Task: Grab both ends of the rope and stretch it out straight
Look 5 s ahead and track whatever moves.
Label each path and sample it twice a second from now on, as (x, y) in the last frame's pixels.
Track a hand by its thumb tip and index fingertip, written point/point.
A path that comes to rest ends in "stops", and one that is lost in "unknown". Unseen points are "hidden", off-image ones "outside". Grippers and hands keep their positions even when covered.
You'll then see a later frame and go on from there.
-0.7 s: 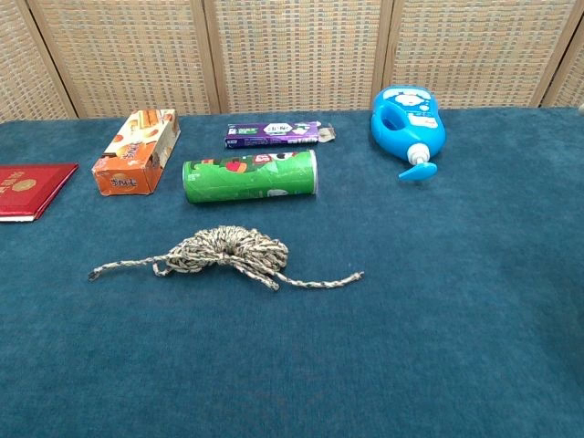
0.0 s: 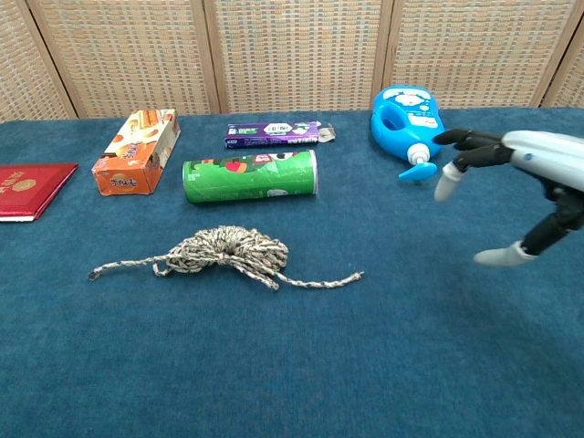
left robot hand: outside outside outside outside outside (7, 224)/(26, 162) (59, 241)/(69, 208) (87, 254)/(93, 232) (106, 266)/(109, 248) (113, 270)/(115, 255) (114, 265)/(115, 260)
right robot hand: (476, 258)/(439, 199) (371, 275)/(354, 250) (351, 287)/(341, 271) (349, 291)/(344, 281) (348, 291)/(349, 286) (345, 290)/(347, 285) (346, 291)/(347, 286) (345, 290)/(346, 285) stops

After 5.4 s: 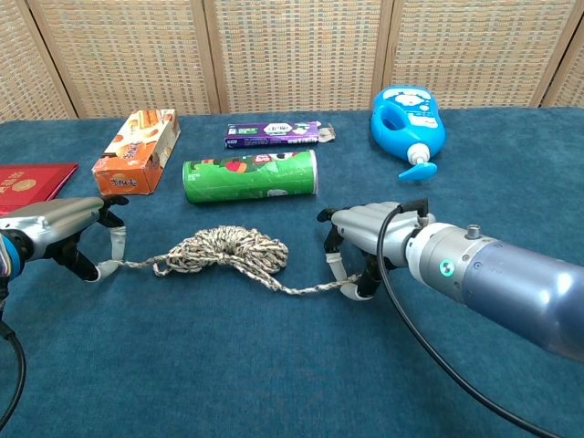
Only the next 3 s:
coiled speckled rope: (227, 254) (227, 254) (222, 252) (220, 245) (226, 244) (229, 251) (230, 254)
left robot hand: (117, 265)/(117, 260) (114, 263)/(112, 259) (80, 229)/(80, 224) (16, 188)/(16, 183) outside outside outside
right robot hand: (341, 287)/(343, 282) (340, 285)/(342, 279) (353, 269)/(354, 264) (410, 242)/(411, 235) (461, 219)/(463, 214) (466, 224)/(445, 168) (525, 204)/(495, 94)

